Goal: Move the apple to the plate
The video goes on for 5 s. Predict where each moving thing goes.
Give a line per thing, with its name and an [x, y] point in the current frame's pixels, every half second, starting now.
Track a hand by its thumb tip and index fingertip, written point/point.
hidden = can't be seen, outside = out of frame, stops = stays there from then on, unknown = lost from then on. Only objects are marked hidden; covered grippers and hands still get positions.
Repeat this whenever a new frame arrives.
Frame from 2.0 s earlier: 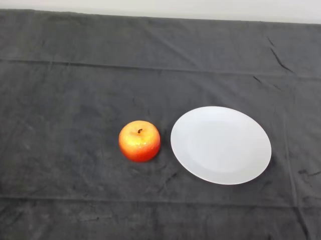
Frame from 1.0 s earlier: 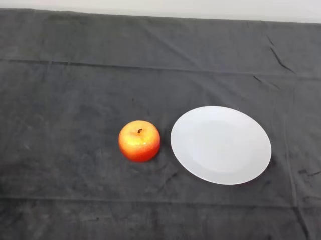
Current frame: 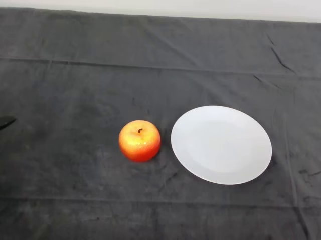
red and yellow apple: [139, 142] [139, 142] [139, 142] [139, 142] [139, 142] [140, 141] [141, 136] [151, 121] [172, 114] [196, 131] [214, 142]
black robot hand: [15, 119]/[0, 37] [72, 116]/[0, 31] [112, 133]/[41, 38] [140, 149]/[87, 50] [159, 167]/[121, 65] [155, 177]/[122, 82] [159, 152]/[161, 123] [169, 140]/[171, 109] [191, 133]/[196, 102] [213, 152]/[221, 121] [230, 164]/[241, 134]

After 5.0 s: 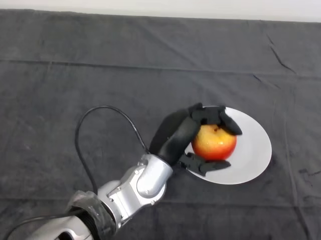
red and yellow apple: [214, 142] [213, 156] [224, 139] [233, 150] [227, 159] stops
black robot hand: [230, 164]/[241, 134] [227, 180]/[241, 143] [214, 189]/[223, 83] [183, 149]/[172, 34] [128, 134]/[86, 17] [77, 125]/[0, 20] outside outside outside outside outside

